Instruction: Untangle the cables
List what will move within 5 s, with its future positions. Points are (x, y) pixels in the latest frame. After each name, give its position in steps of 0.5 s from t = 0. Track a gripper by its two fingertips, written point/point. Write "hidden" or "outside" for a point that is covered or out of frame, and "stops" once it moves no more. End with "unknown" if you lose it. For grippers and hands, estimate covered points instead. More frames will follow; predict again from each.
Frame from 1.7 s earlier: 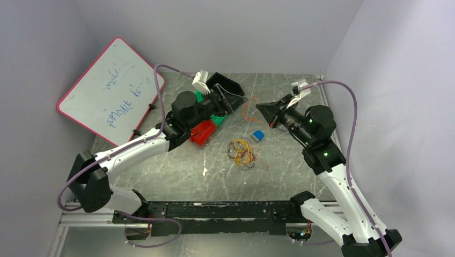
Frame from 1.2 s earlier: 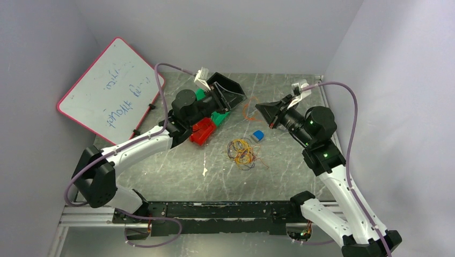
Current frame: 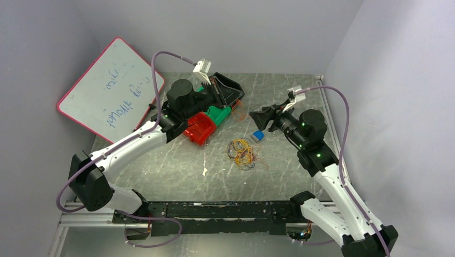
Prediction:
thin orange cable: (237, 110) (235, 111) (235, 111) (235, 112) (236, 111) (241, 110) (243, 106) (241, 99) (233, 101) (229, 98) (223, 93)
robot's left gripper: (242, 92)/(242, 92) (243, 94)/(243, 94) (244, 95)/(244, 96) (244, 95)/(244, 95) (243, 95)/(244, 96) (244, 96)/(244, 96) (240, 85)/(240, 85) (221, 69)/(221, 70) (211, 56)/(211, 56) (220, 53)/(220, 53) (226, 54)/(226, 54)
robot's right gripper: (250, 112)/(262, 108) (245, 110)/(255, 105) (240, 109)/(248, 106) (246, 108)/(254, 104) (240, 113)/(248, 107) (244, 104)/(248, 103) (252, 104)/(254, 104) (266, 120)/(270, 122) (270, 120)/(276, 123) (258, 121)/(268, 120) (250, 124)/(260, 112)

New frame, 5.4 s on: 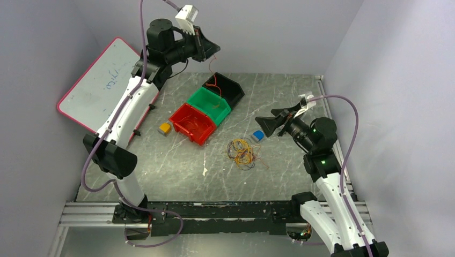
thin orange cable: (214, 84) (206, 77) (207, 90) (207, 101) (208, 102) (208, 102) (208, 103) (206, 105) stops
robot's left gripper: (219, 48)/(220, 48) (214, 48)/(214, 48) (215, 70)/(215, 70) (214, 83)/(214, 83) (212, 94)/(213, 95) (205, 94)/(215, 96) (204, 93)/(214, 96) (208, 98)/(208, 98) (209, 102)/(210, 102) (203, 84)/(213, 88) (196, 101)/(206, 106)
robot's right gripper: (257, 117)/(271, 110) (258, 119)/(273, 113) (257, 120)/(273, 115) (257, 122)/(272, 116) (257, 124)/(271, 118) (257, 124)/(272, 119) (257, 124)/(271, 120) (257, 125)/(269, 121) stops

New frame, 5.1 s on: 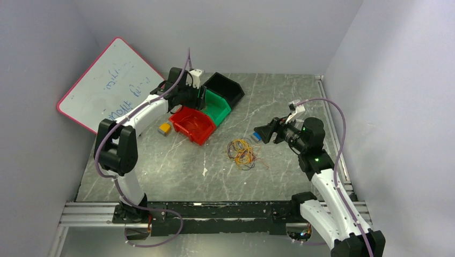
thin orange cable: (250, 156) (250, 156) (250, 156) (250, 156) (250, 156) (250, 156) (250, 156) (250, 156) (250, 156) (252, 153) (261, 135)
robot's left gripper: (197, 102)/(206, 106) (201, 107)/(206, 109) (205, 101)/(205, 101) (207, 102)/(208, 103) (205, 105)/(210, 108) (200, 78)/(213, 85) (206, 110)/(218, 116) (219, 126)/(231, 132) (227, 138)/(238, 144) (231, 149)/(236, 152) (234, 151)/(234, 151)
robot's right gripper: (255, 128)/(267, 124) (255, 128)/(267, 124) (255, 128)/(267, 124) (255, 129)/(268, 125) (255, 129)/(268, 125) (258, 128)/(272, 126) (256, 134)/(268, 134) (258, 148)/(266, 151) (258, 149)/(261, 151) (260, 142)/(261, 142) (277, 99)/(277, 99)

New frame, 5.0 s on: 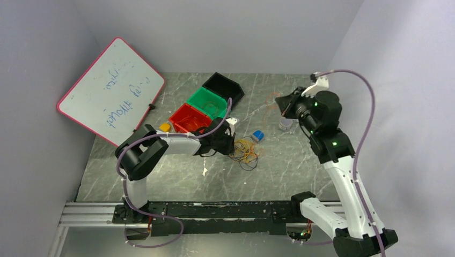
thin orange cable: (262, 135) (286, 105) (299, 97) (330, 94) (342, 96) (318, 94) (299, 97) (290, 101) (286, 106) (283, 97) (261, 88)
robot's left gripper: (234, 151)/(234, 151) (235, 151)/(235, 151) (235, 152)/(235, 152) (234, 153)/(234, 154) (231, 155)/(234, 156) (228, 128)/(242, 138) (235, 100)/(248, 117) (261, 93)/(270, 115) (277, 97)/(283, 117) (282, 111)/(282, 112) (250, 89)/(251, 89)
robot's right gripper: (278, 99)/(278, 99) (310, 69)/(310, 69) (337, 57)/(337, 57) (380, 42)/(380, 42) (380, 37)/(380, 37) (343, 54)/(343, 54) (311, 56)/(312, 56) (307, 57)/(308, 57) (304, 56)/(304, 56) (306, 59)/(306, 59) (295, 85)/(297, 85)

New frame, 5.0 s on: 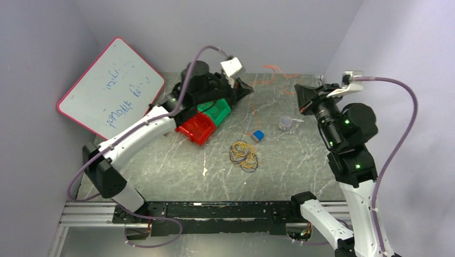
thin orange cable: (263, 87) (209, 106) (206, 109) (204, 110) (201, 111) (198, 116) (195, 119) (194, 121) stops
robot's left gripper: (253, 90)/(254, 90) (210, 85)/(210, 86) (197, 89)/(197, 90) (194, 89)/(195, 89) (192, 88)/(192, 88) (189, 94)/(190, 94) (182, 98)/(182, 98) (181, 105)/(182, 105) (184, 119)/(185, 119) (187, 118)/(188, 118) (182, 118)/(187, 120)
robot's right gripper: (296, 84)/(298, 84) (278, 95)/(288, 96) (275, 98)/(285, 99) (275, 100)/(286, 100) (275, 100)/(286, 100) (275, 101)/(285, 102) (275, 101)/(285, 102) (274, 101)/(285, 102) (273, 102)/(284, 102) (272, 105)/(282, 105) (272, 105)/(282, 105)

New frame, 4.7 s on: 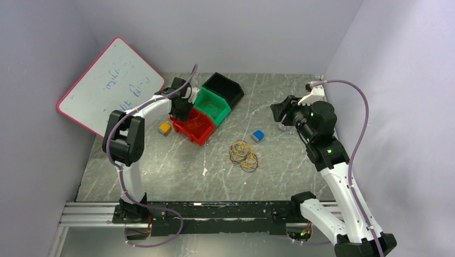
robot's left gripper: (186, 121)/(186, 121) (179, 110)/(187, 113) (179, 108)/(190, 113) (186, 118)/(200, 125) (189, 116)/(202, 122) (192, 117)/(199, 120) (191, 123)/(191, 123) (184, 113)/(195, 118) (194, 104)/(208, 111) (221, 133)/(234, 141) (227, 144)/(239, 153)
robot's right gripper: (272, 105)/(282, 105) (272, 105)/(282, 105) (272, 105)/(282, 106) (271, 105)/(282, 106) (270, 106)/(281, 106) (270, 106)/(280, 106) (269, 107)/(280, 108) (269, 107)/(280, 108) (264, 117)/(274, 118) (254, 148)/(263, 149) (256, 155)/(263, 156)

